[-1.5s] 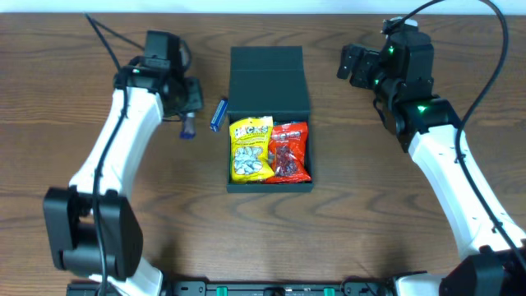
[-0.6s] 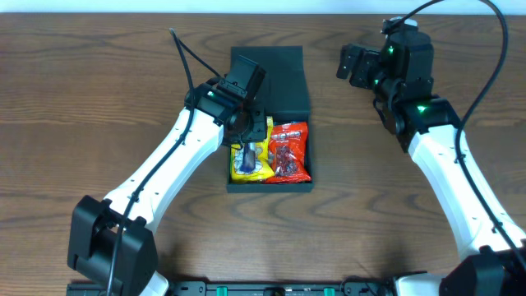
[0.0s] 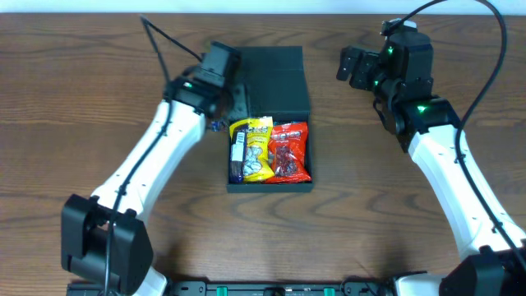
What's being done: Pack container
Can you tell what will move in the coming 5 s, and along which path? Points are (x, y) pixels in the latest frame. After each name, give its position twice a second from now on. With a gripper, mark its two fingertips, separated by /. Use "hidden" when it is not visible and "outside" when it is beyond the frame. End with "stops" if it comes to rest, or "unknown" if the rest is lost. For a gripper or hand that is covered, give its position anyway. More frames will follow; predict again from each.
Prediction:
blue Eclipse gum pack: (219, 113) (218, 113) (217, 113) (216, 113) (216, 113) (214, 110) hidden hidden (269, 150) stops
left gripper: (242, 115)/(220, 110) (233, 114)/(215, 110) (224, 114)/(211, 110) (222, 113)/(210, 110) (221, 116)/(210, 113) (219, 114)/(209, 112) (226, 117)/(215, 114) (255, 136)/(243, 134) (276, 140)/(259, 136) (240, 100)/(233, 107) (192, 63)/(198, 83)
right gripper: (339, 77)/(344, 51) (339, 77)/(344, 51) (339, 77)/(344, 51) (339, 77)/(344, 51) (339, 77)/(344, 51) (339, 77)/(344, 51) (339, 77)/(344, 51) (339, 77)/(344, 51) (339, 77)/(344, 51) (330, 91)/(330, 66) (304, 122)/(296, 102)

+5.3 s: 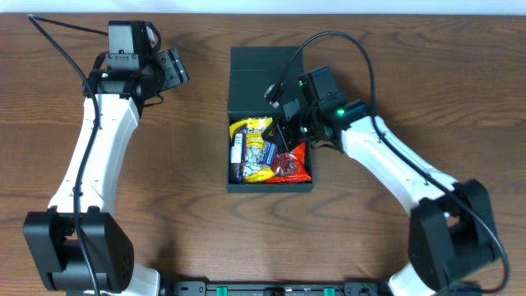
left gripper: (179, 59)/(186, 80) (178, 59)/(185, 80) (183, 65)/(188, 82) (196, 79)/(198, 87) (215, 82)/(215, 87) (228, 81)/(228, 84) (228, 71)/(228, 74) (216, 75)/(216, 78) (215, 98)/(215, 101) (222, 95)/(221, 99) (221, 95)/(220, 98)
right gripper: (277, 149)/(265, 134) (276, 148)/(268, 137) (291, 132)/(285, 124) (326, 95)/(325, 89) (317, 97)/(317, 93) (306, 96)/(306, 92) (298, 92)/(298, 89) (298, 92)/(298, 89) (302, 94)/(302, 90) (302, 99)/(302, 95) (302, 82)/(302, 79)

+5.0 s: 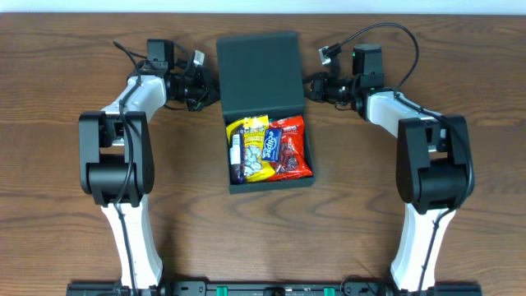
dark green box with hinged lid: (265, 113) (265, 112) (266, 122) (270, 151) stops
left gripper: (221, 95)/(220, 98) (221, 75)/(220, 78) (221, 68)/(221, 71) (221, 86)/(221, 89) (214, 104)/(214, 107) (205, 127)/(205, 131) (205, 167)/(204, 171) (199, 192)/(189, 195) (167, 189)/(132, 193) (142, 187)/(89, 191) (146, 183)/(101, 190)
right gripper: (302, 82)/(302, 79) (306, 82)/(306, 78) (309, 89)/(309, 85) (308, 99)/(308, 96) (313, 87)/(313, 84) (323, 98)/(323, 95) (323, 135)/(323, 131) (320, 149)/(320, 146) stops

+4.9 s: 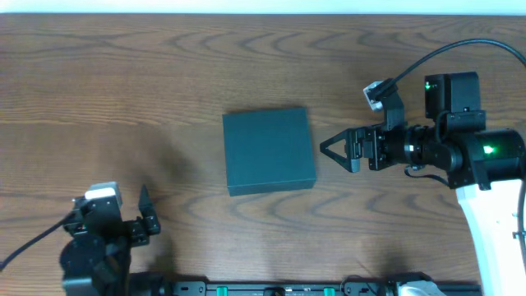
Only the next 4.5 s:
left gripper: (145, 184)/(100, 191) (151, 179)/(106, 188) (153, 176)/(108, 186) stops
right gripper: (320, 149)/(320, 146) (320, 149)/(320, 146) (320, 149)/(320, 146) (320, 149)/(320, 146) (321, 148)/(321, 145) (339, 157)/(378, 145) (342, 192)/(386, 182) (338, 203)/(378, 194) stops

